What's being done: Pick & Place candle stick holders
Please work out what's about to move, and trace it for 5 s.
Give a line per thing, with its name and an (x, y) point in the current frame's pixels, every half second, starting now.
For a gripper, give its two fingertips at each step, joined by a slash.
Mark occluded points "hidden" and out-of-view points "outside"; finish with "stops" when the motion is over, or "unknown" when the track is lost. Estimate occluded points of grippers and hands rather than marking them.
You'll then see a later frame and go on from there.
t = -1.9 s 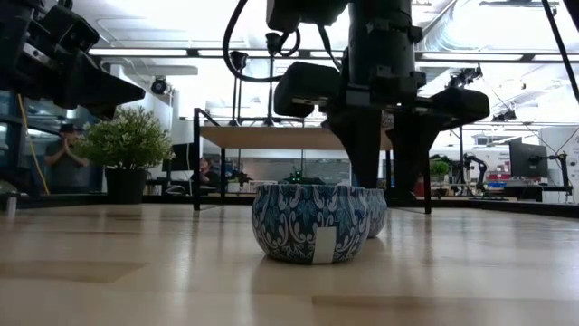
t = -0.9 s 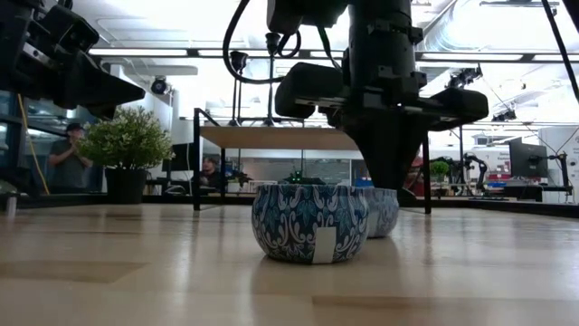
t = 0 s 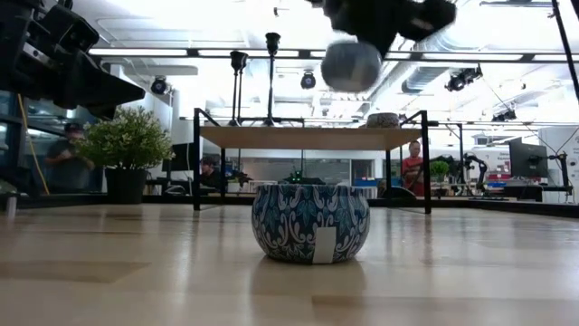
small pale blue patterned candle holder: (351, 67) (334, 61) (332, 86) (330, 109) (331, 121) (332, 125) (334, 127) stops
robot's right gripper: (378, 76)/(378, 76) (351, 62)/(351, 62) (354, 83)/(354, 83) (339, 108)/(339, 108) (342, 122)/(342, 122) (346, 125)/(346, 125) (347, 125)/(347, 125) (348, 125)/(348, 125) (345, 123)/(350, 124) (347, 98)/(353, 100) (371, 76)/(376, 78)

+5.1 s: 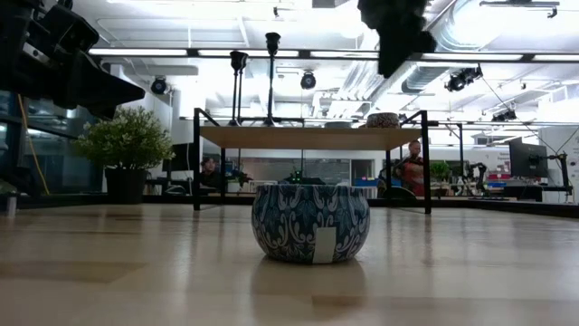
dark blue floral candle holder: (310, 223) (310, 223) (310, 223) (310, 223) (310, 223) (310, 223) (310, 223) (310, 223) (312, 200) (311, 99) (311, 62)
robot's right gripper: (379, 75)/(384, 78) (417, 80)/(421, 85) (436, 96)/(444, 107) (364, 126)/(387, 142) (333, 174)/(364, 189) (343, 189)/(375, 202) (334, 197)/(368, 211) (340, 208)/(361, 216) (349, 212)/(350, 212) (342, 116)/(343, 116) (333, 71)/(333, 71)

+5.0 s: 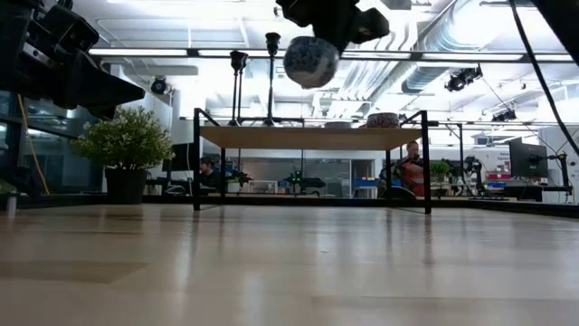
dark blue floral candle holder: (311, 62) (312, 85) (327, 91) (343, 110) (345, 112) (343, 101) (340, 97) (338, 92) (339, 79) (339, 82) (342, 98)
robot's right gripper: (333, 71)/(333, 71) (323, 89)/(323, 89) (334, 94)/(334, 94) (349, 110)/(349, 110) (347, 111)/(347, 111) (349, 99)/(349, 99) (350, 99)/(350, 99) (346, 96)/(346, 96) (347, 79)/(347, 79) (353, 85)/(353, 85) (361, 106)/(361, 106)

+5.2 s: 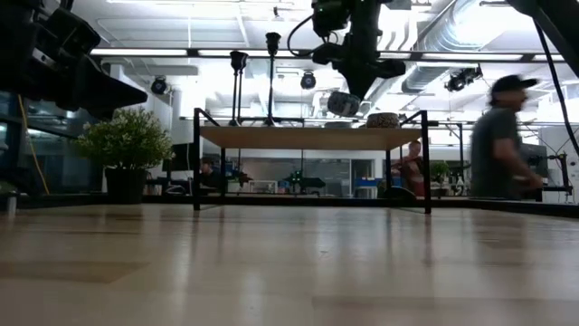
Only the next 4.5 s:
dark blue floral candle holder: (344, 104) (343, 110) (345, 114) (346, 119) stops
robot's right gripper: (358, 106)/(358, 106) (357, 112)/(357, 112) (359, 115)/(359, 115) (358, 116)/(360, 116) (360, 107)/(362, 107) (364, 69)/(366, 70) (412, 80)/(413, 83) (442, 62)/(441, 65) (461, 57)/(459, 60) (459, 74)/(457, 76)

